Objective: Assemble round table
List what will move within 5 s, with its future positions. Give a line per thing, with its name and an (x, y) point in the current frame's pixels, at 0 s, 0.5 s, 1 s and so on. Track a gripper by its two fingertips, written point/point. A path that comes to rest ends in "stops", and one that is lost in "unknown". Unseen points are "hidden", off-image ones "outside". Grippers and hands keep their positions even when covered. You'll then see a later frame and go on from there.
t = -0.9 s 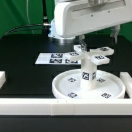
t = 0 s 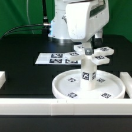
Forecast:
gripper: (91, 53)/(98, 45) (89, 56)/(93, 48) (87, 59)/(92, 50) (87, 58)/(91, 53) (86, 58)/(92, 53) (82, 57)/(96, 53) (82, 56)/(99, 54) (82, 55)/(99, 55) (84, 54)/(97, 56) (88, 53)/(93, 56) (91, 53)/(91, 57)

